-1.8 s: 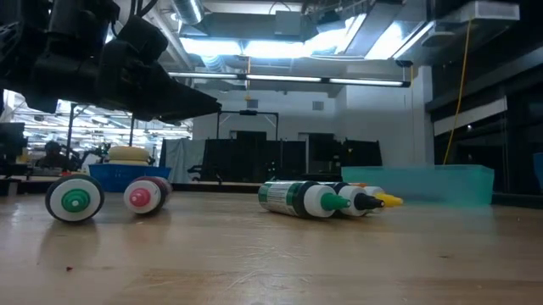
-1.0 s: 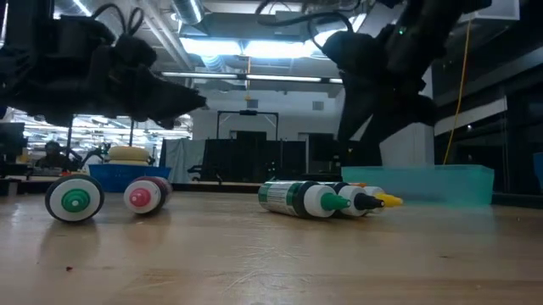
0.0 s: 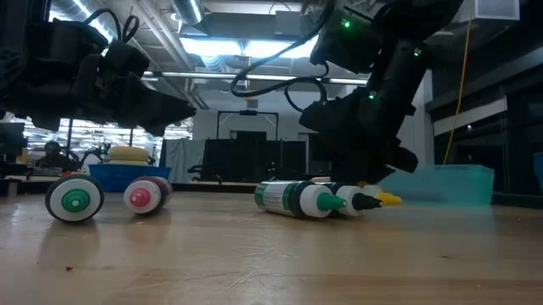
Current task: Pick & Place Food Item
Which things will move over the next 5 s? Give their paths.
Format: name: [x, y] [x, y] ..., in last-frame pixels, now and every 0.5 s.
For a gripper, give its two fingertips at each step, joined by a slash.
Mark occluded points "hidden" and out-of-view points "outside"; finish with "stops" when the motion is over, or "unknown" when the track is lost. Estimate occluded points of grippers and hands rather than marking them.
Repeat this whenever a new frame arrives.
yellow-capped bottle: [354, 196] [333, 75] [502, 44] hidden hidden hidden hidden hidden hidden hidden hidden
black-capped bottle: [332, 198] [333, 198] [333, 198] [333, 198] [333, 198] [333, 198] [333, 198] [333, 198] [326, 179] [319, 154] [311, 129]
robot's left gripper: [194, 111]/[188, 106] [193, 118]/[187, 113] [193, 118]/[187, 113] [192, 117]/[186, 112] [192, 117]/[186, 112] [192, 117]/[186, 113] [192, 117]/[186, 113] [192, 121]/[186, 117] stops
robot's right gripper: [332, 205]/[339, 206] [307, 82]/[312, 90] outside outside outside outside outside/[399, 23] [324, 105]/[340, 119] [313, 187]/[329, 195] [316, 210]/[327, 214] [293, 155]/[304, 163]

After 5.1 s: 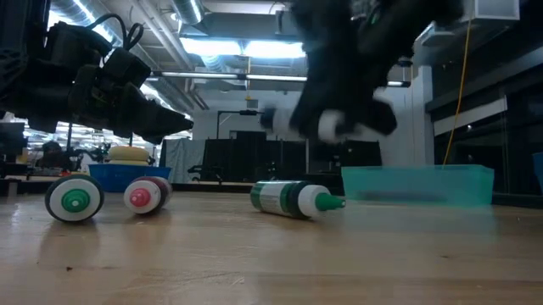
black-capped bottle: [310, 125] [437, 44] hidden hidden hidden hidden hidden hidden hidden hidden hidden
green-capped bottle: [295, 199] [295, 199] [295, 199] [295, 199] [295, 199] [295, 199] [295, 199] [295, 199] [295, 199] [285, 146] [275, 92]
robot's right gripper: [293, 129]/[303, 140] outside/[396, 33] outside outside outside outside outside [327, 73]/[346, 88] [276, 178]/[295, 181] [260, 215]/[274, 217] [250, 101]/[259, 107]

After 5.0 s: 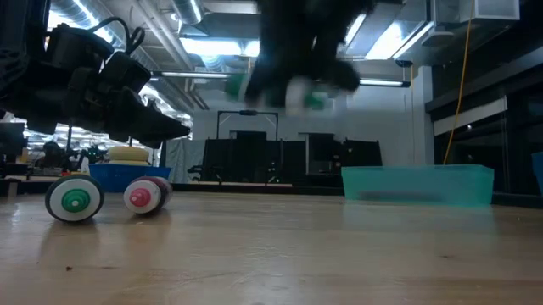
robot's left gripper: [187, 131]/[181, 127] [187, 133]/[180, 129] [187, 133]/[180, 129] [187, 133]/[180, 129] [187, 133]/[180, 129] [187, 133]/[180, 129] [187, 133]/[180, 129] [186, 129]/[179, 125] [145, 162]/[129, 158] [179, 169]/[166, 169] [196, 81]/[184, 77]
robot's right gripper: [250, 101]/[259, 107] outside outside outside outside outside outside [442, 16]/[477, 45] [309, 46]/[335, 63] [305, 52]/[331, 66] [241, 14]/[270, 44]

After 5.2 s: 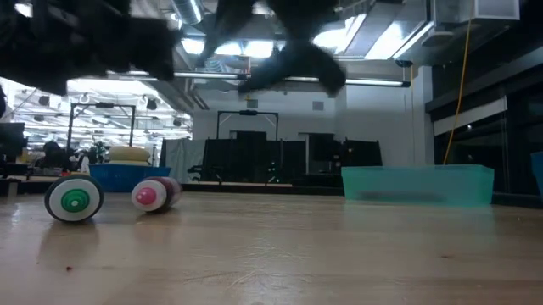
pink-capped bottle: [157, 194] [159, 194] [160, 195] [154, 192] [240, 158] [410, 80] hidden hidden hidden hidden hidden
robot's left gripper: [183, 33]/[171, 26] [147, 15]/[133, 7] [144, 16]/[130, 7] [140, 17]/[125, 8] [140, 21]/[125, 12] [140, 22]/[125, 14] [140, 22]/[125, 14] [140, 26]/[125, 17] [141, 27]/[125, 18] [137, 88]/[121, 82] [115, 128]/[90, 122]
robot's right gripper: [202, 66]/[234, 92] [162, 136]/[193, 158] [143, 183]/[174, 205] [127, 189]/[138, 195] [230, 188]/[240, 188] [366, 79]/[375, 81] outside outside outside [372, 86]/[406, 111] [276, 88]/[306, 110]

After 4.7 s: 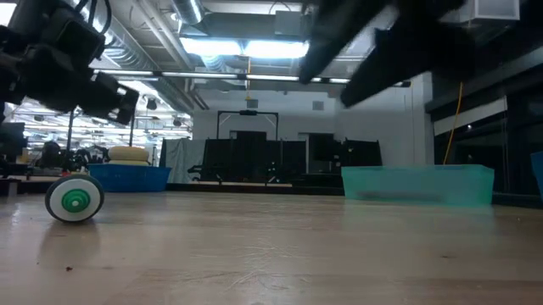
green-capped bottle: [75, 197] [75, 197] [75, 197] [79, 196] [90, 191] [100, 187] [146, 135] [198, 74] [204, 64] [209, 58] [247, 73]
robot's left gripper: [122, 98]/[104, 91] [102, 124]/[64, 115] [91, 148]/[41, 143] [97, 165]/[39, 163] [107, 193]/[47, 200] [108, 205]/[52, 212] [151, 148]/[121, 149] [195, 97]/[170, 93] [202, 88]/[177, 84] [205, 80]/[181, 76] [205, 79]/[181, 74]
robot's right gripper: [305, 83]/[337, 107] [275, 92]/[305, 113] [271, 90]/[302, 112] [271, 90]/[301, 112] [270, 90]/[301, 112] [270, 90]/[301, 112] [253, 73]/[284, 99] [221, 39]/[253, 73] [217, 38]/[249, 73] [216, 42]/[248, 75] [221, 48]/[242, 70]

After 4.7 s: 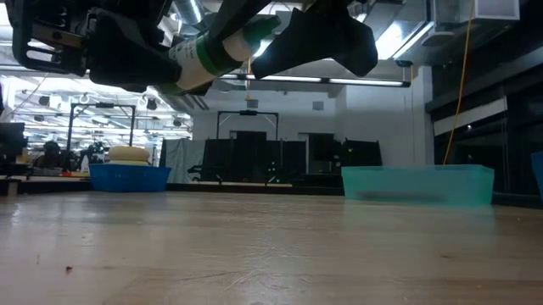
green-capped bottle: [211, 55] [270, 84] [329, 114] [394, 118] [466, 84] [524, 58] hidden hidden hidden hidden hidden
robot's left gripper: [206, 79]/[182, 74] [205, 80]/[181, 75] [217, 94]/[185, 91] [204, 76]/[180, 73] [204, 76]/[180, 72] [201, 81]/[177, 77] [200, 81]/[174, 75] [199, 80]/[173, 75] outside outside outside
robot's right gripper: [216, 43]/[247, 76] [224, 51]/[240, 68] [264, 90]/[278, 100] [419, 114]/[435, 120] [509, 66]/[528, 74] outside outside outside outside outside outside

